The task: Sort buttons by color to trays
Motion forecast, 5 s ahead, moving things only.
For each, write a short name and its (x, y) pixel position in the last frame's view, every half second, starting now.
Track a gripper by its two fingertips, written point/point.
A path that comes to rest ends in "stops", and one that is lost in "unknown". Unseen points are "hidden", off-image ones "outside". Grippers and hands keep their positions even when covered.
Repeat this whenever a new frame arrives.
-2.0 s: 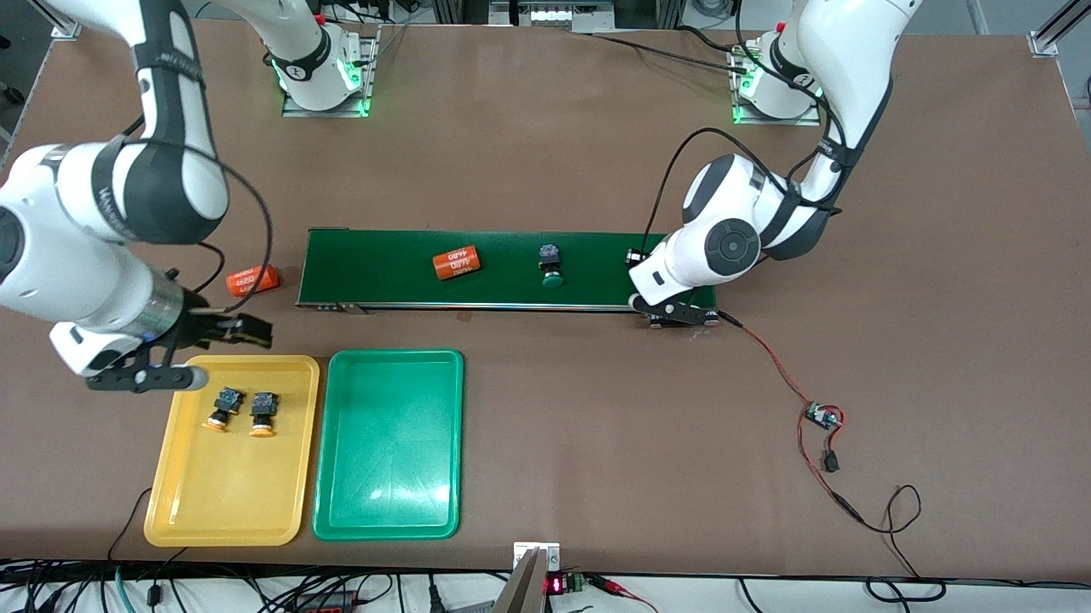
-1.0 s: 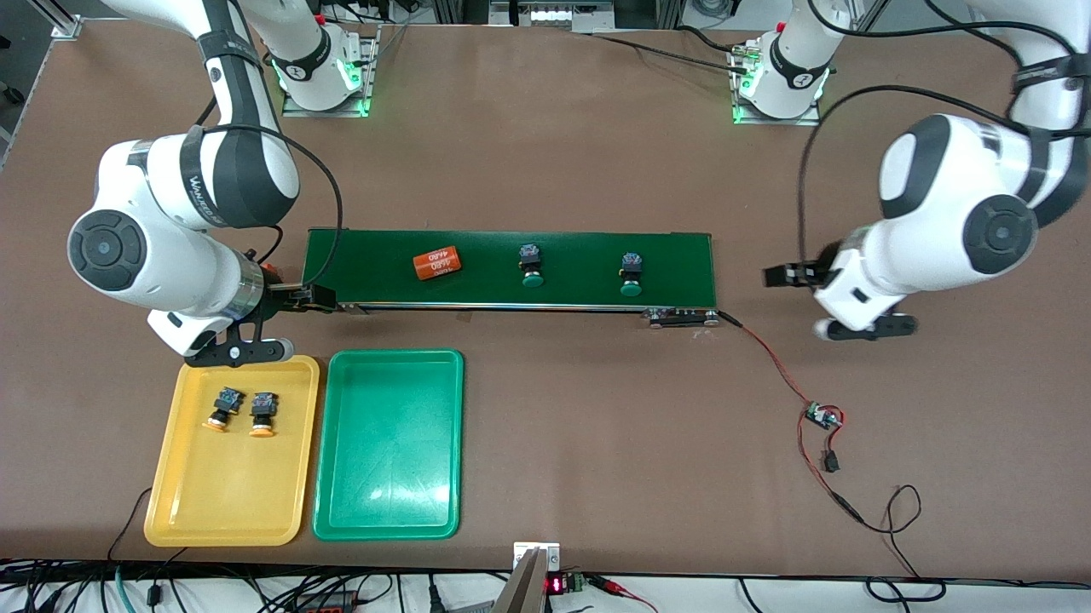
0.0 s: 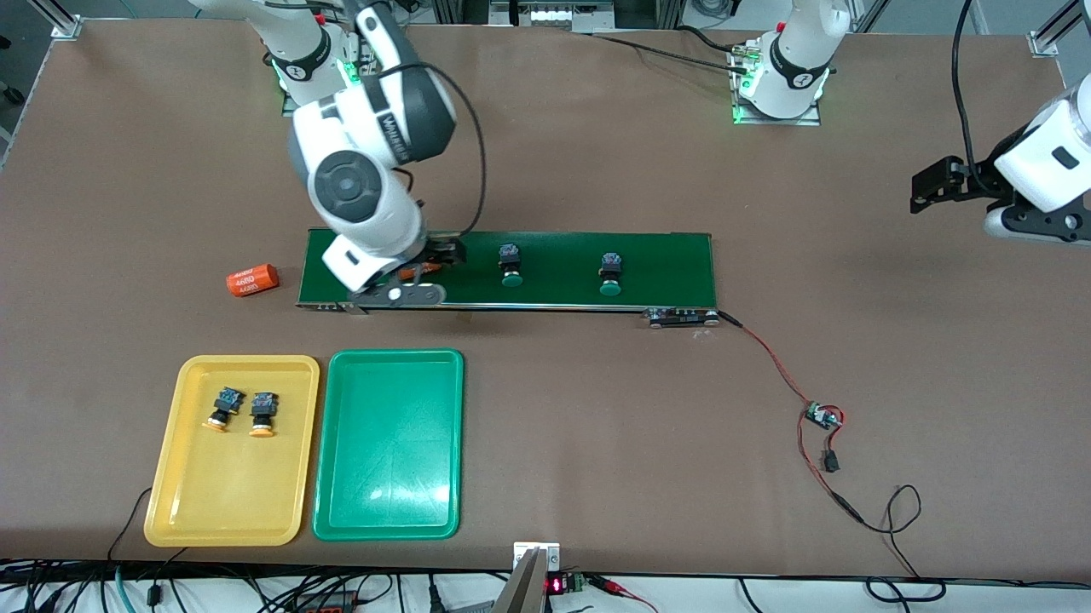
green push button: (510, 264) (500, 264) (491, 264) hidden hidden hidden hidden hidden (370, 415) stops
green push button: (610, 274) (600, 274) (592, 274) (582, 274) (572, 274) (562, 273) (553, 272) (542, 272) (532, 272) (521, 273) (510, 274)
orange cylinder: (414, 264) (406, 264) (398, 264) (388, 264) (379, 265) (371, 265) (361, 265) (349, 265) (338, 264) (328, 265) (318, 267)
robot's left gripper: (913, 207)/(984, 215) (933, 218)/(1002, 224) (945, 244)/(1015, 249) (948, 242)/(1019, 247) (955, 240)/(1029, 244) (946, 212)/(1023, 219) (938, 199)/(1016, 207) (937, 205)/(1015, 214) (928, 203)/(1004, 212) stops
robot's right gripper: (394, 262)/(447, 263) (446, 251)/(496, 252) (454, 260)/(501, 262) (457, 266)/(503, 269) (470, 270)/(492, 272) (447, 294)/(468, 297) (372, 358)/(393, 363) (366, 407)/(387, 412) (349, 418)/(380, 423) (334, 399)/(385, 407) (404, 321)/(456, 322)

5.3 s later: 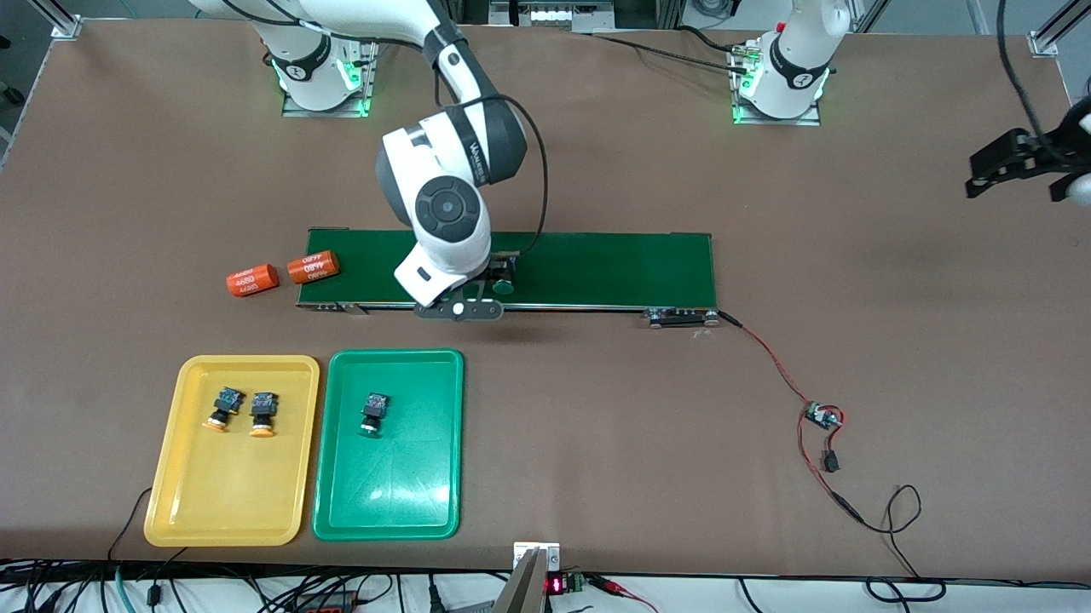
green push button: (503, 274) (494, 274) (484, 274) hidden hidden hidden hidden hidden hidden hidden (411, 424)
orange cylinder: (312, 267) (300, 271) (289, 275) stops
robot's left gripper: (965, 193)/(1043, 197) (976, 195)/(1053, 197) (976, 198)/(1053, 200) (974, 199)/(1052, 202) (969, 198)/(1047, 202) (950, 219)/(1027, 225) (922, 240)/(996, 248) (912, 239)/(986, 248) stops
robot's right gripper: (438, 279)/(489, 280) (452, 259)/(501, 263) (448, 264)/(495, 269) (443, 263)/(489, 270) (449, 264)/(479, 269) (451, 271)/(471, 275) (407, 333)/(429, 337) (391, 390)/(412, 394) (393, 408)/(414, 412) (400, 414)/(420, 417) (388, 414)/(431, 421)

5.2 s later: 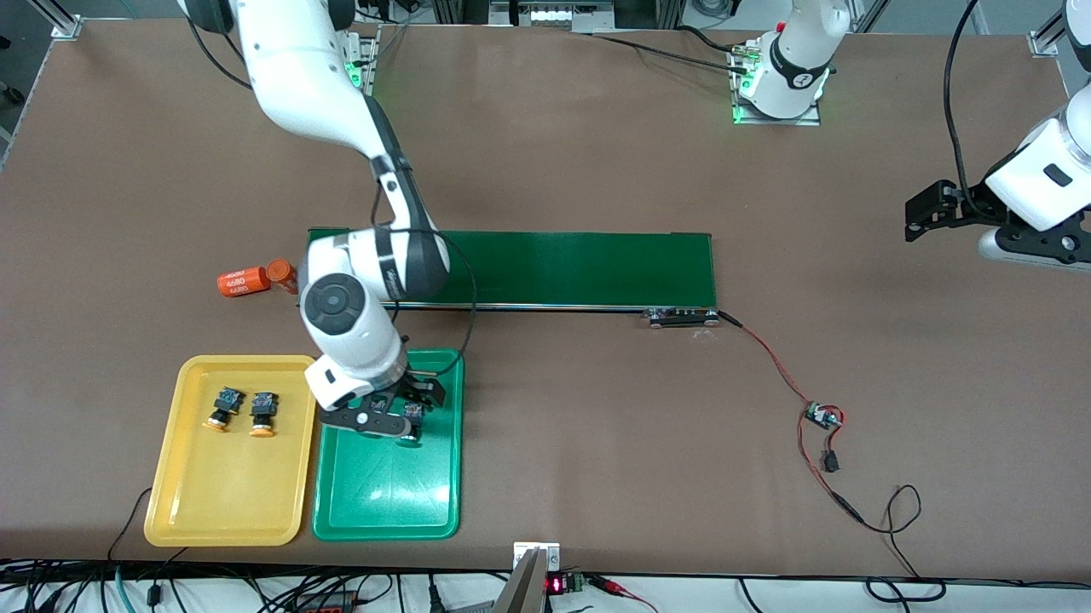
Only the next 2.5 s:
robot's right gripper: (378, 399)/(427, 407) (302, 369)/(358, 380) (141, 331)/(201, 341) (30, 264)/(96, 267) (41, 234)/(107, 236) (42, 214)/(111, 216)

